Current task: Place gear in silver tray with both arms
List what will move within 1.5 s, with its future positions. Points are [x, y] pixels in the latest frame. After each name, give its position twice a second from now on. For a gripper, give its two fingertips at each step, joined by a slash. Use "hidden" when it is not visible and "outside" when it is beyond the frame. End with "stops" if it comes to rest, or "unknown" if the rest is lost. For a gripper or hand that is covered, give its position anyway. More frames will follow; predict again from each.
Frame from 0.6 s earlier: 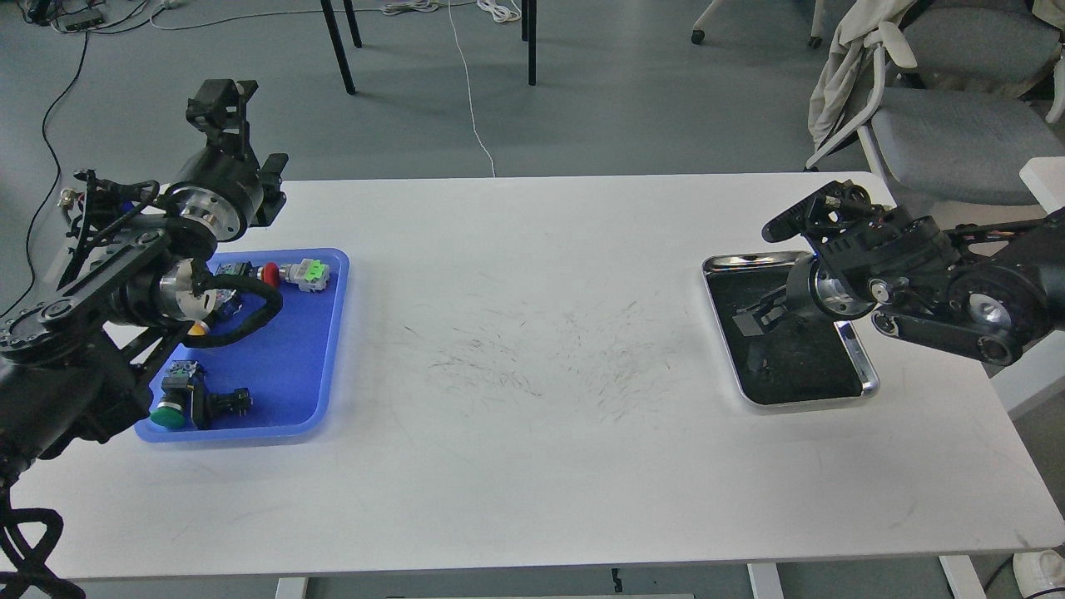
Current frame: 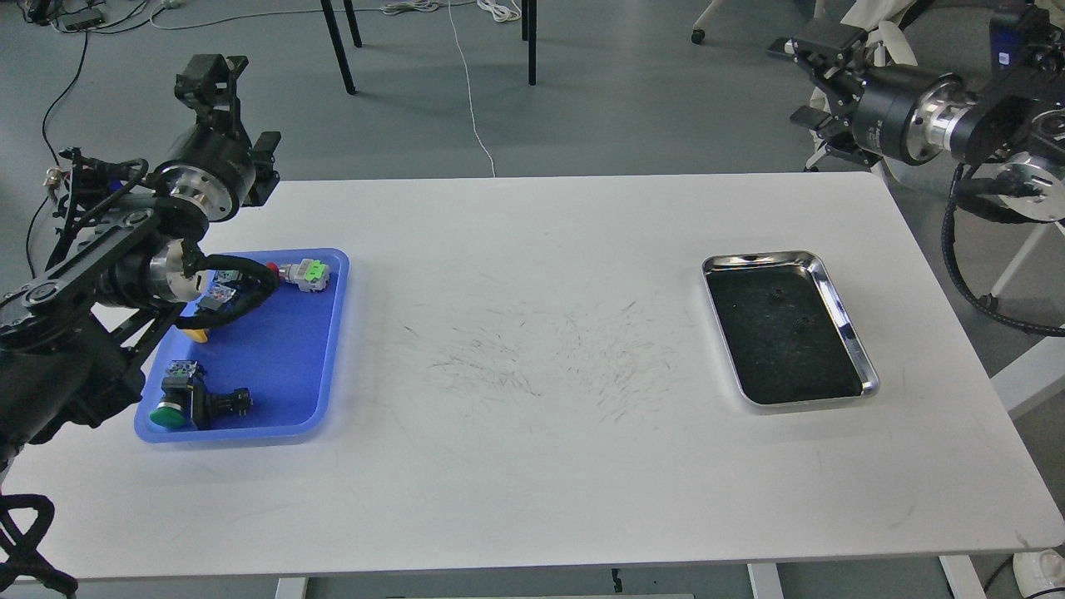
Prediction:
robot's left gripper: [239, 59]/[273, 128] [226, 34]/[268, 105] [246, 82]/[294, 144] unknown
robot's right gripper: [789, 40]/[804, 106] outside/[896, 69] [944, 112]/[867, 163] unknown

